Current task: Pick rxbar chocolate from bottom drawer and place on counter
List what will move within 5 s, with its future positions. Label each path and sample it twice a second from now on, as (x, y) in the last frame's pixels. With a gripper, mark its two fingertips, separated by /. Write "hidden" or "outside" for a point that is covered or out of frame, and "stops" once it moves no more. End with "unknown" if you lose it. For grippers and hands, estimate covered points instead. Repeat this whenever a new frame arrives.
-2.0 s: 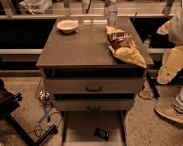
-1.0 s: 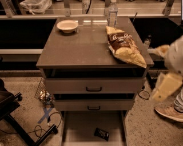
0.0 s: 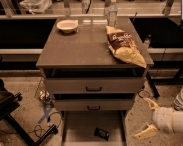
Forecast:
robot gripper with yellow fingers: (144, 99)/(135, 137) (145, 98)/(134, 133) (144, 98)/(134, 132) (140, 100)/(130, 133) (131, 105)/(121, 136) (121, 110)/(112, 139) (115, 118)/(107, 145) (112, 118)/(105, 145) (106, 119)/(101, 145) (105, 120)/(99, 144) (104, 121)/(99, 144)

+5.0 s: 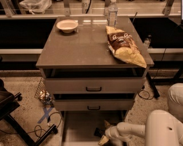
black rxbar chocolate bar: (102, 134) (102, 134) (102, 134) (100, 137) (100, 138) (100, 138) (102, 139) (110, 136) (118, 130) (126, 125) (127, 122)
robot gripper with yellow fingers: (104, 121)/(99, 144) (103, 124)/(98, 145) (101, 127)/(97, 145) (95, 132)/(94, 142) (94, 135)/(94, 138) (95, 135)/(94, 138) (97, 135)/(96, 137) (105, 131)/(104, 133) (113, 125)/(112, 127) (121, 119)/(120, 121) (122, 116)/(121, 118)

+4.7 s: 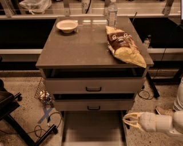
black rxbar chocolate bar: (129, 123) (126, 121) (123, 119) (121, 111) (119, 94) (107, 69) (94, 44) (79, 33) (73, 31) (71, 36) (66, 54)
robot gripper with yellow fingers: (124, 117)/(123, 119) (121, 116)/(121, 118) (119, 114)/(118, 116) (116, 106)/(116, 108) (114, 86)/(113, 88) (99, 60)/(99, 62) (85, 34)/(85, 37) (70, 23)/(70, 26) (65, 22)/(65, 25) (64, 18)/(64, 26) (64, 12)/(63, 36)

